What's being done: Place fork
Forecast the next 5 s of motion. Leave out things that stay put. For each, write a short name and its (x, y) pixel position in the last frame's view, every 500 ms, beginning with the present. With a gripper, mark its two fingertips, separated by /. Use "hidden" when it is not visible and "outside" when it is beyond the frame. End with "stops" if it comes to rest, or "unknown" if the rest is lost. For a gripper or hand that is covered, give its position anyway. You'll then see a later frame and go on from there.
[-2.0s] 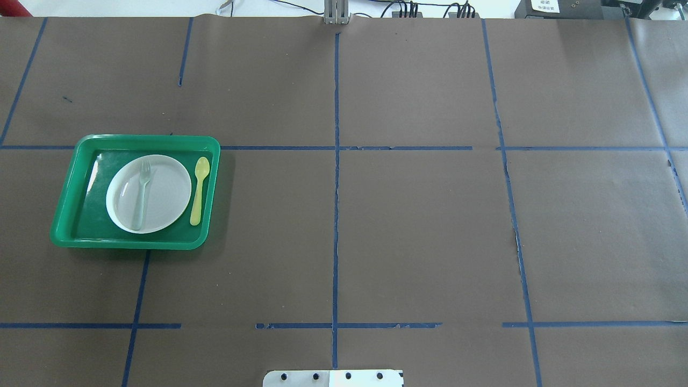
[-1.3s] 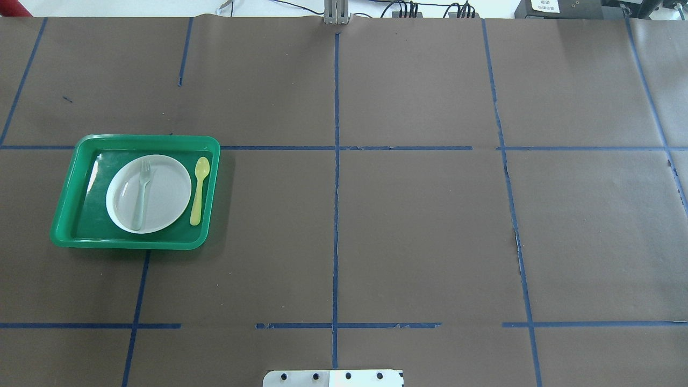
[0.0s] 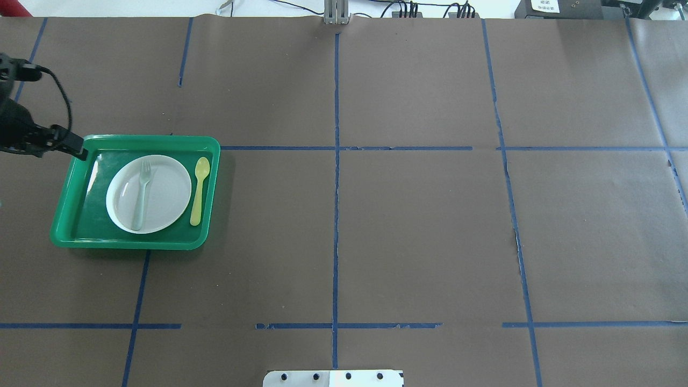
pale green plastic fork: (142, 195) (142, 195) (142, 195) (142, 195) (142, 195) (142, 195) (141, 193) (135, 191) (105, 191) (91, 192) (92, 189)
robot's left gripper: (41, 152)/(82, 156) (115, 174)/(152, 176) (124, 184)/(158, 186) (124, 188)/(155, 189) (127, 190)/(152, 191) (129, 191)/(149, 192) (136, 192)/(144, 192) (138, 187)/(144, 187) (98, 183)/(105, 183) (88, 190)/(94, 190) (90, 185)/(97, 186)

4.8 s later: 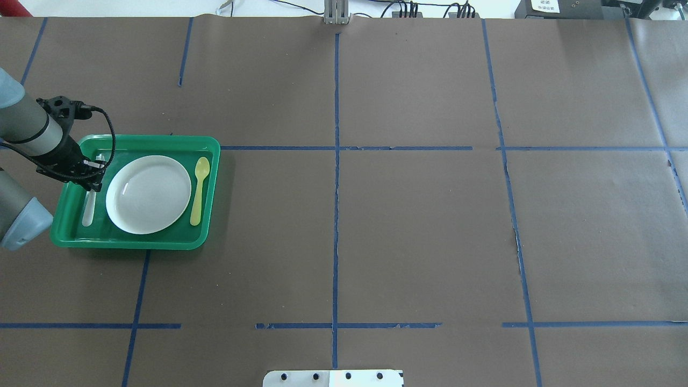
robot's left gripper: (91, 187)/(97, 188) (90, 185)/(96, 185) (88, 183)/(100, 183) (56, 158)/(93, 159) outside outside outside outside outside outside outside

